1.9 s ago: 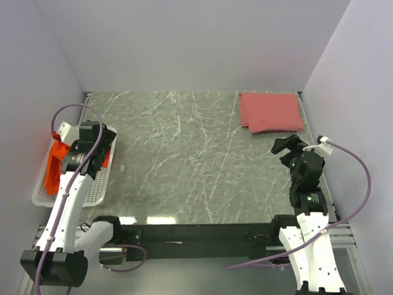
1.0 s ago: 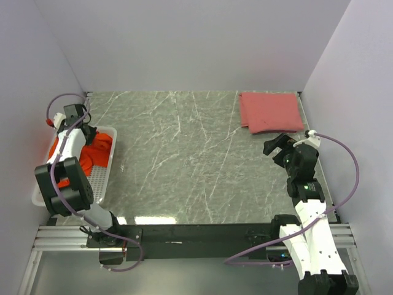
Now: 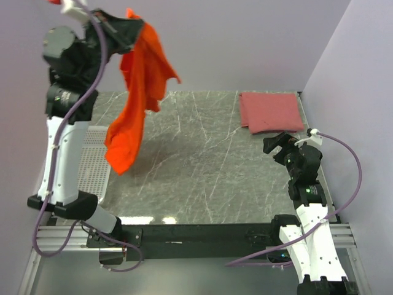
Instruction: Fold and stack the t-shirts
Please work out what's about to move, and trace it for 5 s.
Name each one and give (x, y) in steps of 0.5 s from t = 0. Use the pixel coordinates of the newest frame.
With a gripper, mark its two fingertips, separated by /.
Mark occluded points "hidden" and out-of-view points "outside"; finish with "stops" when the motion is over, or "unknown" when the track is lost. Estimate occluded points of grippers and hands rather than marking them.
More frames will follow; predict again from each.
orange t-shirt: (139, 92) (164, 124) (189, 156) (187, 156) (186, 151) (201, 127) (210, 133) (208, 155) (196, 171) (193, 174) (191, 179)
robot's left gripper: (141, 20)/(141, 20) (182, 69)/(182, 69) (168, 156)/(168, 156) (161, 155)/(162, 155) (153, 146)/(154, 145) (123, 95)/(123, 94) (111, 87)/(111, 87) (128, 97)/(144, 88) (132, 118)/(149, 108) (167, 126)/(183, 121) (157, 151)/(174, 144)
robot's right gripper: (266, 138)/(282, 147) (263, 139)/(279, 148) (223, 145)/(239, 147) (217, 159)/(225, 160) (225, 147)/(225, 147) (280, 95)/(280, 95) (333, 87)/(333, 87) (261, 74)/(261, 74) (227, 110)/(243, 113) (209, 184)/(225, 184) (211, 175)/(227, 177)

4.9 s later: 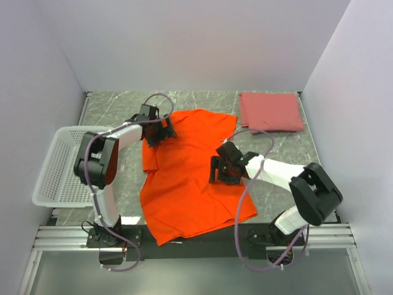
orange t-shirt: (192, 176) (187, 189) (187, 189) (184, 188) (183, 186) (183, 186) (182, 186) (182, 186) (181, 186) stops
robot's left gripper: (160, 145)/(177, 138) (155, 194)/(172, 185) (162, 138)/(181, 131) (167, 154)/(185, 148) (153, 183)/(170, 174) (153, 150)/(172, 141) (158, 130)/(174, 127) (165, 135)/(170, 134) (164, 137)/(164, 137) (146, 130)/(146, 130) (143, 130)/(143, 130)
robot's right gripper: (210, 181)/(226, 183) (209, 145)/(225, 146) (212, 160)/(228, 161) (210, 189)/(226, 191) (211, 161)/(227, 160) (226, 148)/(243, 150) (243, 160)/(260, 165) (246, 160)/(262, 166) (246, 162)/(262, 169) (243, 165)/(253, 169) (244, 166)/(252, 168)

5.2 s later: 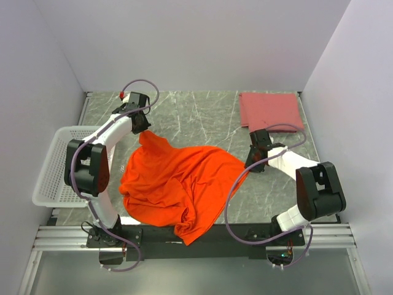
orange t-shirt: (179, 184) (179, 179) (190, 124) (184, 124) (197, 158) (199, 180) (197, 175) (196, 172) (196, 172) (195, 178) (195, 183)
robot's left gripper: (143, 130)/(143, 130) (141, 120)/(141, 120) (92, 70)/(92, 70) (22, 70)/(22, 70) (125, 53)/(125, 53) (164, 111)/(164, 111) (163, 105)/(163, 105) (168, 98)/(168, 97) (160, 112)/(160, 112) (154, 134)/(154, 134) (148, 150)/(148, 150)
robot's right gripper: (247, 169)/(250, 170) (251, 155)/(251, 155) (290, 103)/(290, 103) (359, 116)/(359, 116) (301, 100)/(301, 100) (266, 142)/(266, 142) (268, 132)/(268, 132) (269, 130)/(269, 130) (270, 135)/(270, 135) (272, 141)/(272, 141) (272, 148)/(272, 148)

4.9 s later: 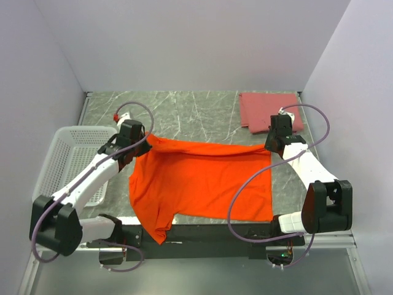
orange t-shirt: (195, 183) (195, 184) (195, 184) (195, 184) (191, 183) (189, 181) (189, 174) (192, 166) (193, 163) stops
robot's left gripper: (149, 146)/(149, 146) (147, 177)/(150, 174) (148, 158)/(165, 147) (148, 151)/(164, 141) (140, 151)/(155, 140) (141, 148)/(156, 137) (143, 141)/(158, 131) (147, 123)/(162, 114) (162, 130)/(180, 125) (166, 142)/(183, 138) (171, 154)/(189, 152)
robot's right gripper: (272, 147)/(272, 147) (268, 162)/(271, 163) (255, 150)/(271, 158) (247, 153)/(261, 161) (264, 164)/(279, 174) (243, 147)/(259, 154) (244, 147)/(258, 155) (253, 134)/(267, 142) (254, 143)/(268, 151) (250, 148)/(264, 156) (250, 148)/(264, 156)

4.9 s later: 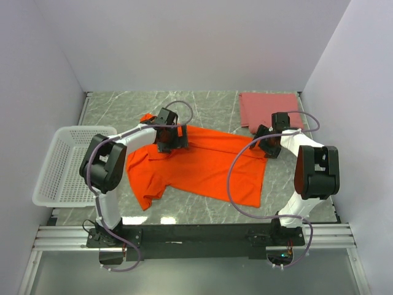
white perforated plastic basket: (76, 166) (76, 166) (76, 166) (76, 166) (76, 166) (76, 166) (75, 165) (77, 163) (84, 157) (87, 156) (87, 157)
robot's left gripper: (171, 152)/(189, 149) (176, 148)/(195, 147) (152, 136)/(171, 129) (131, 161)/(149, 148) (121, 182)/(137, 166) (121, 197)/(134, 178) (125, 207)/(136, 188) (130, 208)/(139, 193) (139, 208)/(145, 199) (141, 202)/(141, 202) (135, 183)/(135, 183)
robot's right gripper: (250, 148)/(264, 156) (252, 145)/(266, 153) (255, 150)/(270, 158) (257, 154)/(272, 163) (256, 157)/(270, 165) (254, 160)/(269, 168) (252, 163)/(266, 171) (248, 169)/(262, 177) (240, 177)/(255, 184) (242, 179)/(257, 187) (235, 189)/(250, 197)

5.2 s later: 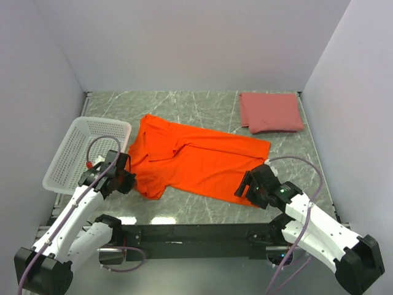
orange t-shirt: (195, 161) (195, 160) (197, 159) (196, 154) (196, 148) (196, 146) (198, 147) (204, 150) (199, 153) stops
robot's left gripper: (135, 183)/(135, 183) (140, 178)/(140, 178) (141, 170)/(141, 170) (144, 152)/(144, 152) (146, 121)/(146, 121) (145, 117)/(157, 101) (157, 145)/(171, 131) (178, 114)/(191, 104) (191, 107)/(206, 102) (184, 160)/(203, 157) (181, 208)/(196, 205)
robot's right gripper: (235, 194)/(251, 201) (238, 201)/(251, 211) (245, 198)/(247, 199) (248, 184)/(248, 184) (251, 157)/(251, 157) (251, 133)/(261, 138) (235, 139)/(245, 143) (218, 176)/(228, 178) (203, 190)/(214, 189) (226, 194)/(237, 196) (227, 202)/(237, 204)

